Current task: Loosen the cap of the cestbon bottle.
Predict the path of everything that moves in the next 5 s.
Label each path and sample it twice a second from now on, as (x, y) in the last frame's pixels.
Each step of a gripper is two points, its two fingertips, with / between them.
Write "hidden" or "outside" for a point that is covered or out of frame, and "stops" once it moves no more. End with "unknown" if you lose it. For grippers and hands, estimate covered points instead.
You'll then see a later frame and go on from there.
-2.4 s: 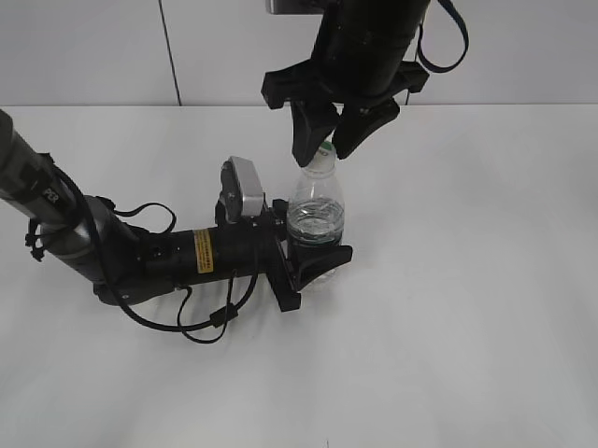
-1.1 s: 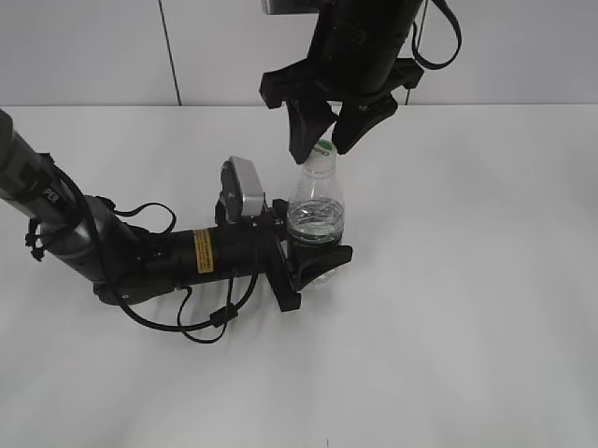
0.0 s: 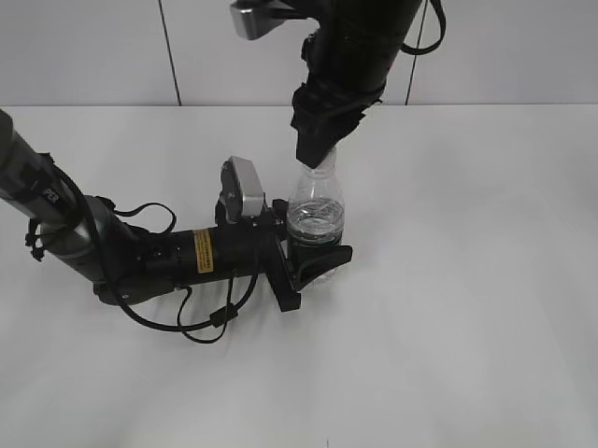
white and green bottle cap: (320, 153) (322, 134) (323, 114) (328, 98) (380, 72) (499, 51) (559, 124) (528, 212) (512, 240) (505, 246) (505, 246)
robot's right gripper: (310, 160)/(322, 143) (321, 162)/(313, 139) (331, 146)/(316, 123) (325, 105)/(322, 79) (346, 74)/(365, 61) (493, 37)/(518, 29) (545, 132)/(570, 126) (512, 210)/(534, 205) (500, 243)/(520, 239) (490, 246)/(530, 237) (490, 249)/(532, 241)

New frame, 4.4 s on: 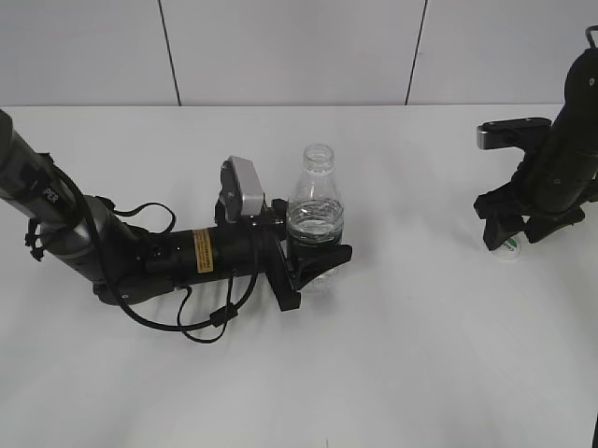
robot's left gripper: (337, 225)/(348, 249) (336, 225)/(348, 249) (330, 231)/(347, 259) (333, 195)/(352, 223) (338, 125)/(360, 149) (305, 34)/(339, 52) (126, 16)/(176, 19) (33, 88)/(84, 89) outside/(23, 101) outside outside
robot's right gripper: (493, 244)/(526, 237) (490, 249)/(532, 241) (490, 249)/(532, 241) (490, 250)/(532, 241) (490, 250)/(531, 242) (489, 250)/(531, 242) (489, 256)/(531, 249) (496, 219)/(541, 212) (514, 169)/(563, 163) stops

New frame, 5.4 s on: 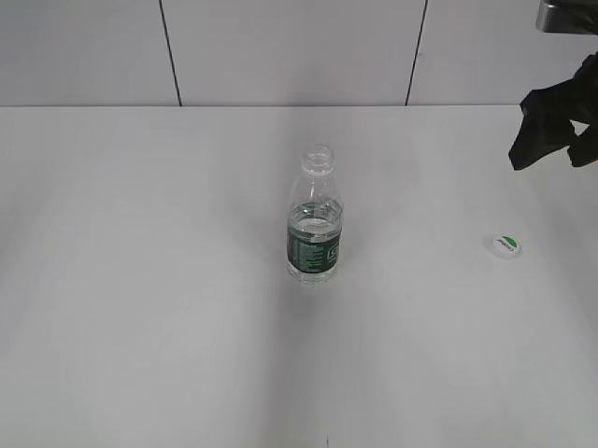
robot's right gripper: (519, 164)/(569, 159) (530, 136)/(582, 131) (540, 117)/(593, 113) (541, 114)/(594, 109) (555, 96)/outside outside outside stops

